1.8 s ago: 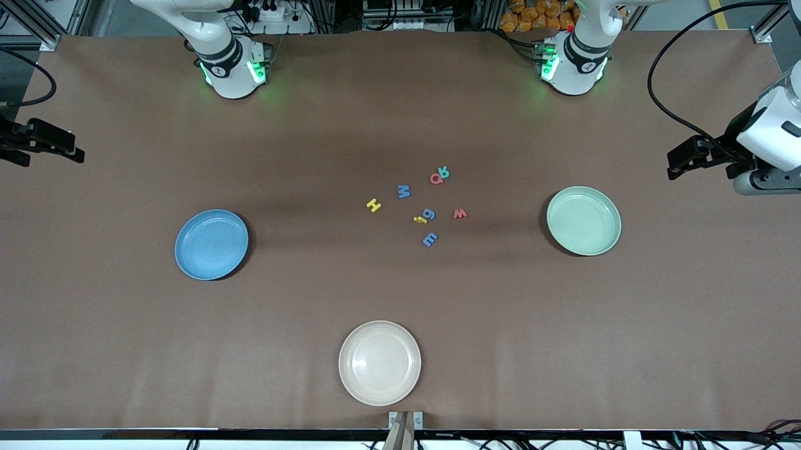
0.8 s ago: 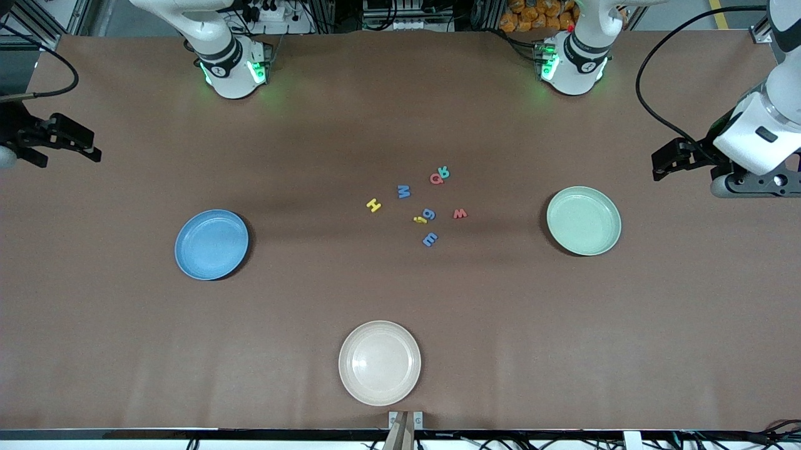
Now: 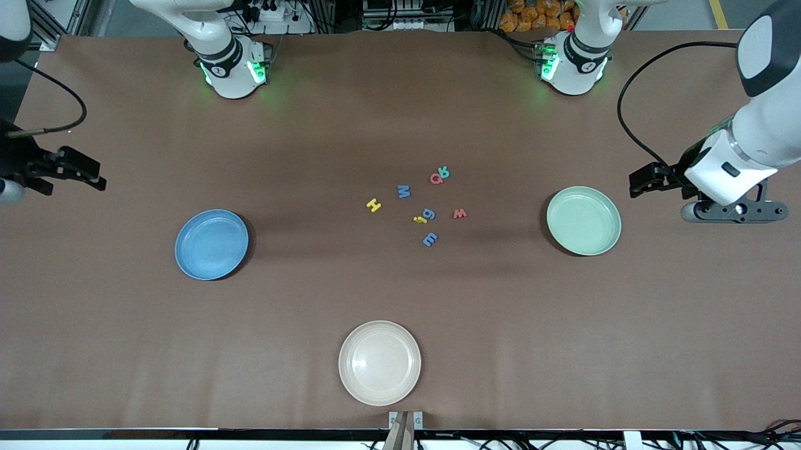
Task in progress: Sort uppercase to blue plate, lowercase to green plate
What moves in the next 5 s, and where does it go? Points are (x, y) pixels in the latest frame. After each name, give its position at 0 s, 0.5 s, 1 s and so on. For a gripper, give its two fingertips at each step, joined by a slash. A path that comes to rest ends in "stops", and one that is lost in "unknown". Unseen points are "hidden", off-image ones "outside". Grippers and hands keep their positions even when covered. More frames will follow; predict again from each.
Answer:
robot's left gripper: (633, 195)/(681, 195) (577, 212)/(619, 212) (523, 211)/(562, 209) (498, 220)/(535, 215) (471, 220)/(507, 213) (451, 219)/(484, 210) (449, 219)/(481, 210) (448, 215)/(479, 206) (446, 212)/(476, 201) (445, 208)/(475, 198) (449, 213)/(479, 205)
robot's right gripper: (54, 190)/(103, 186) (88, 208)/(133, 210) (80, 210)/(123, 213) (75, 210)/(119, 211) (72, 207)/(116, 207) (71, 202)/(114, 202) (83, 213)/(123, 215) (122, 216)/(162, 215) (170, 208)/(210, 210) (242, 196)/(281, 198) (299, 201)/(335, 205)

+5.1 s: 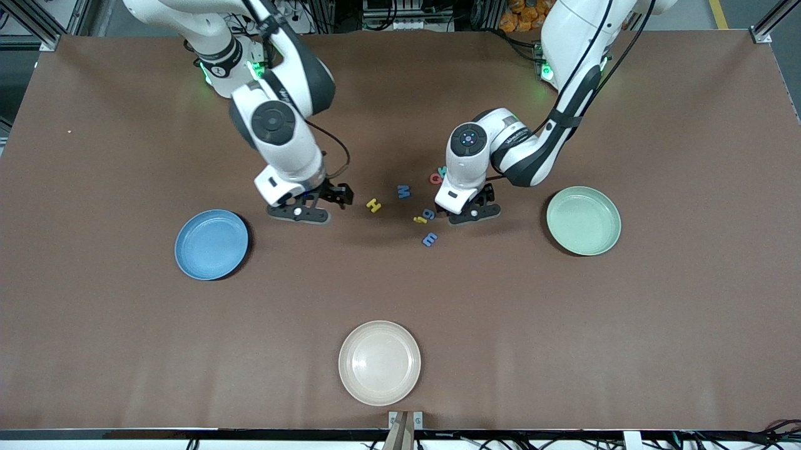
yellow letter H: (373, 205) hidden hidden hidden (373, 205) hidden hidden hidden hidden (244, 231) (212, 235)
robot's left gripper: (448, 213)/(479, 206) (447, 216)/(478, 209) (450, 218)/(481, 213) (446, 212)/(477, 210) (448, 212)/(479, 210) (450, 213)/(481, 211) (451, 214)/(477, 213) (458, 215)/(471, 214) (461, 219)/(473, 218) (478, 224)/(492, 222) (508, 223)/(522, 222)
robot's right gripper: (307, 201)/(343, 206) (348, 195)/(377, 210) (353, 199)/(374, 219) (363, 202)/(379, 217) (365, 200)/(381, 216) (370, 205)/(377, 212) (354, 203)/(362, 210) (320, 214)/(328, 222) (278, 227)/(287, 235) (237, 231)/(247, 238) (206, 234)/(216, 240)

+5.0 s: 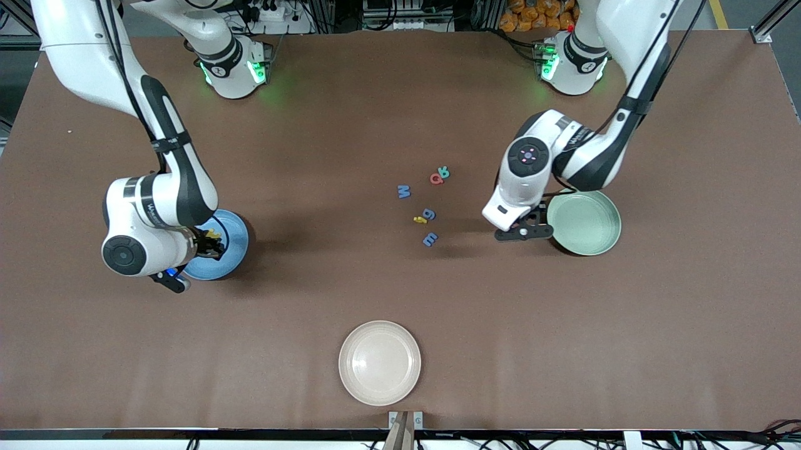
robot's left gripper: (505, 223)/(519, 222) (544, 224)/(559, 224) (577, 218)/(592, 220) (579, 214)/(599, 218) (568, 213)/(604, 219) (557, 219)/(592, 222) (542, 238)/(577, 239) (511, 253)/(545, 250) (495, 254)/(529, 249) (488, 252)/(522, 249) (466, 253)/(500, 247)
robot's right gripper: (207, 234)/(217, 240) (193, 229)/(219, 244) (190, 224)/(223, 241) (248, 211)/(285, 220) (323, 175)/(360, 178) (374, 164)/(409, 163) (385, 184)/(417, 179) (392, 189)/(417, 184) (394, 189)/(416, 185) (394, 191)/(413, 187) (398, 192)/(409, 190)

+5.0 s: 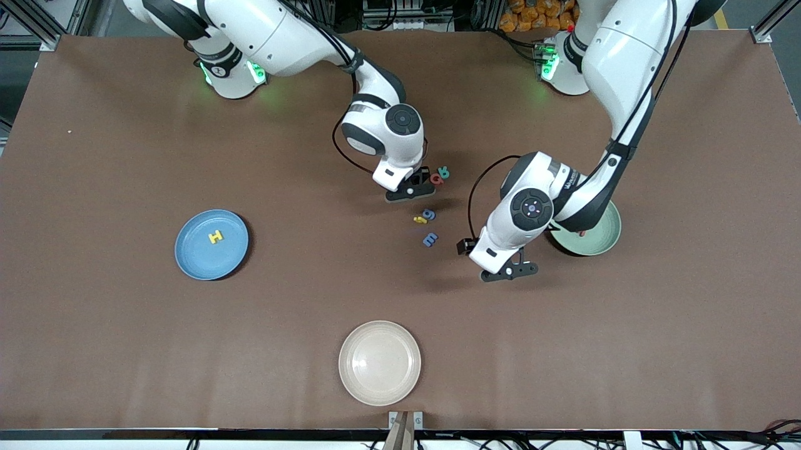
robot's left gripper: (467, 252)/(500, 247) (465, 256)/(497, 246) (429, 239)/(461, 233) (411, 221)/(443, 221) (405, 210)/(436, 211) (409, 210)/(440, 211) (411, 212)/(442, 213) (413, 213)/(443, 215) (411, 213)/(442, 215) (411, 212)/(441, 214) (416, 213)/(431, 214)
robot's right gripper: (398, 191)/(409, 189) (378, 207)/(389, 206) (325, 230)/(338, 230) (263, 254)/(276, 254) (213, 254)/(227, 254) (192, 254)/(208, 254) (181, 253)/(216, 255) stops

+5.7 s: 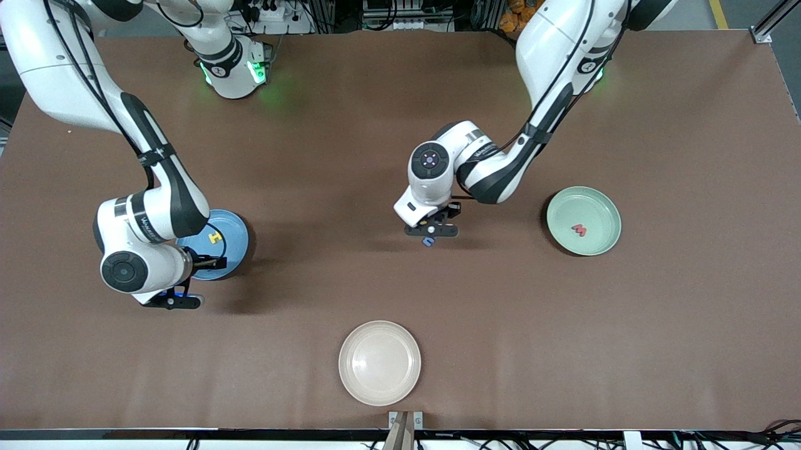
robot's left gripper: (427, 219)/(440, 219) (452, 233)/(465, 232) (484, 239)/(497, 238) (522, 228)/(535, 227) (543, 217)/(556, 215) (556, 197)/(570, 195) (576, 191)/(590, 189) (589, 193)/(603, 192) (582, 194)/(610, 192) (576, 195)/(613, 193) (565, 220)/(602, 217)
robot's right gripper: (182, 258)/(217, 260) (182, 258)/(218, 260) (182, 258)/(218, 260) (183, 258)/(219, 259) (184, 257)/(219, 259) (186, 258)/(222, 259) (212, 251)/(249, 255) (270, 224)/(307, 231) (329, 192)/(364, 206) (388, 160)/(419, 179) (414, 158)/(441, 178)

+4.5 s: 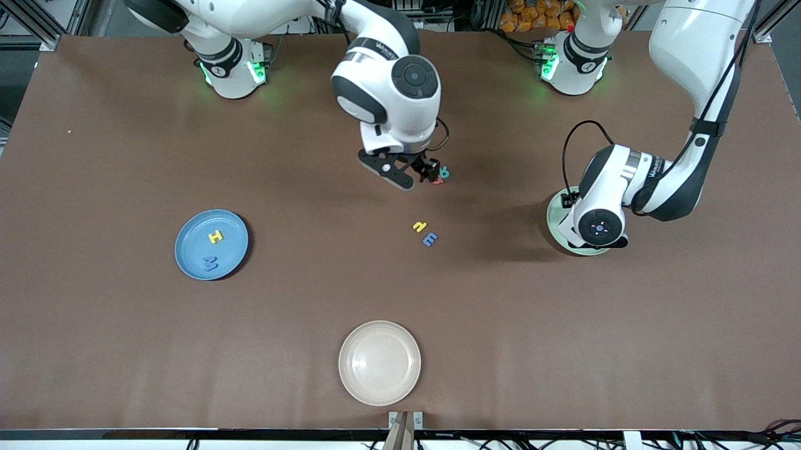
red letter Q: (436, 179) (436, 179) (436, 179) (436, 179) (436, 179) (436, 179) hidden hidden hidden hidden (240, 245)
robot's left gripper: (576, 196)/(613, 193) (564, 223)/(601, 220) (558, 244)/(596, 240) (556, 255)/(595, 250) (555, 257)/(593, 253) (554, 257)/(592, 253) (554, 257)/(592, 253) (553, 257)/(591, 253) (547, 259)/(585, 255) (502, 263)/(538, 258) (470, 269)/(504, 261)
robot's right gripper: (391, 158)/(422, 177) (414, 159)/(440, 178) (414, 160)/(437, 182) (416, 167)/(435, 189) (417, 166)/(435, 187) (423, 166)/(439, 184) (429, 176)/(439, 187) (424, 186)/(431, 194) (372, 195)/(381, 204) (272, 226)/(284, 233) (220, 240)/(232, 247)

